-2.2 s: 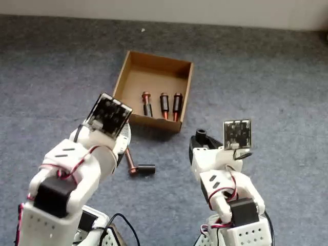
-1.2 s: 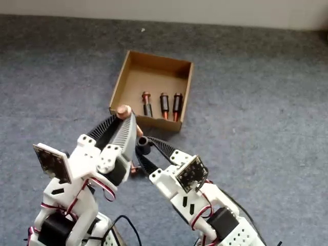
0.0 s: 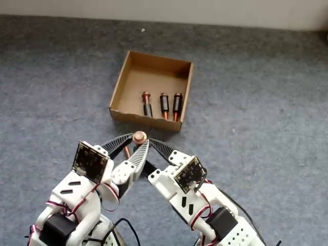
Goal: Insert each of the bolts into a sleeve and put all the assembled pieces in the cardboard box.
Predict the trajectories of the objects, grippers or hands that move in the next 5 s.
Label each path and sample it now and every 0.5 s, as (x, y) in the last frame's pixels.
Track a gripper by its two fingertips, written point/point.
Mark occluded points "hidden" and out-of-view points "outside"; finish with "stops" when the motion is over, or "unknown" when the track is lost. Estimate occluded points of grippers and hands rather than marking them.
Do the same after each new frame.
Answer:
copper bolt: (141, 142) (157, 142) (171, 131) (172, 112) (160, 97) (156, 101) stops
black sleeve: (142, 147) (157, 145) (170, 134) (172, 116) (160, 99) (156, 103) (156, 104) (155, 105) (155, 105) (155, 105) hidden
left gripper: (133, 134)/(149, 139) (123, 140)/(143, 150) (97, 142)/(108, 146) (82, 143)/(86, 143) (81, 143)/(86, 143) (81, 143)/(86, 143) (81, 143)/(86, 143) (72, 142)/(76, 142) stops
right gripper: (135, 148)/(149, 138) (150, 143)/(163, 135) (162, 132)/(177, 126) (164, 113)/(178, 110) (153, 99)/(166, 95) (152, 105)/(164, 101) (154, 108)/(168, 103) (152, 133)/(166, 125) (142, 168)/(151, 154) (144, 173)/(148, 163) (160, 162)/(167, 154)

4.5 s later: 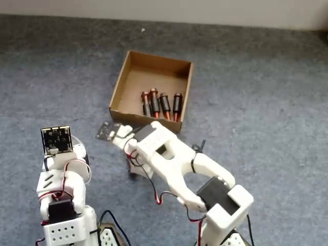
left gripper: (70, 142)/(74, 142) (70, 142)/(74, 142) (71, 142)/(75, 142) (77, 139)/(81, 140) (83, 136)/(87, 139) (90, 136)/(93, 148) (99, 139)/(101, 158) (112, 142)/(111, 165) (128, 143)/(125, 165) (135, 145)/(129, 165) (140, 153)/(136, 165)
right gripper: (144, 173)/(148, 163) (160, 162)/(167, 154) (178, 153)/(187, 147) (199, 153)/(210, 151) (201, 154)/(212, 152) (202, 154)/(214, 152) (205, 151)/(216, 150) (209, 148)/(220, 147) stops

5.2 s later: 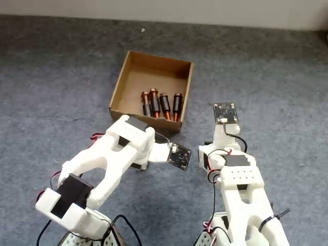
copper bolt: hidden hidden hidden (132, 120) (134, 125) (138, 128) (140, 130) (144, 135) (150, 139) (167, 137) (181, 134)
black sleeve: hidden hidden (211, 139) (197, 137) (167, 146) (151, 149) (147, 148) (150, 145) (152, 143) (167, 139) (181, 135)
left gripper: (141, 157)/(138, 165) (141, 141)/(141, 149) (134, 133)/(139, 139) (128, 121)/(139, 125) (123, 120)/(139, 122) (125, 121)/(141, 124) (127, 122)/(144, 124) (131, 126)/(149, 129) (135, 126)/(157, 133) (121, 121)/(141, 128) (88, 118)/(91, 118)
right gripper: (209, 148)/(220, 147) (209, 148)/(220, 147) (205, 142)/(218, 142) (190, 138)/(204, 136) (160, 148)/(172, 141) (144, 152)/(155, 141) (140, 152)/(151, 138) (143, 151)/(153, 135) (146, 148)/(157, 134) (158, 138)/(172, 130) (172, 133)/(186, 128)

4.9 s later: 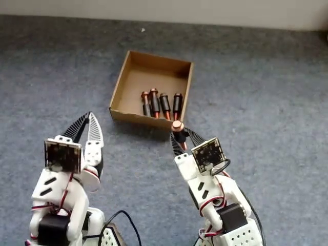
copper bolt: (180, 134) (184, 132) (186, 126) (173, 102) (148, 91) hidden hidden (130, 105) stops
black sleeve: (180, 135) (184, 133) (186, 127) (173, 101) (147, 90) hidden hidden (129, 105) stops
left gripper: (89, 113)/(92, 113) (86, 137)/(90, 138) (88, 144)/(92, 145) (88, 148)/(92, 148) stops
right gripper: (172, 133)/(186, 129) (175, 132)/(189, 127) (177, 125)/(191, 120) (167, 104)/(179, 99) (141, 94)/(153, 88) (135, 105)/(145, 97) (140, 104)/(153, 96) (153, 115)/(165, 107) (175, 141)/(183, 137) (197, 158)/(202, 156) (205, 156)/(210, 155)

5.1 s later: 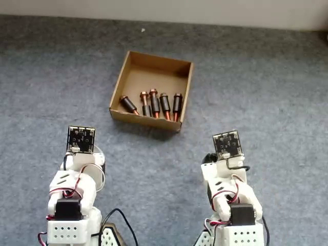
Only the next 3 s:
left gripper: (88, 148)/(92, 148) (88, 148)/(92, 148) (93, 161)/(97, 162) (93, 176)/(97, 177) (88, 177)/(92, 178) stops
right gripper: (207, 155)/(211, 154) (210, 153)/(214, 153) (210, 168)/(214, 168) (215, 176)/(219, 175) (218, 175)/(222, 175) stops

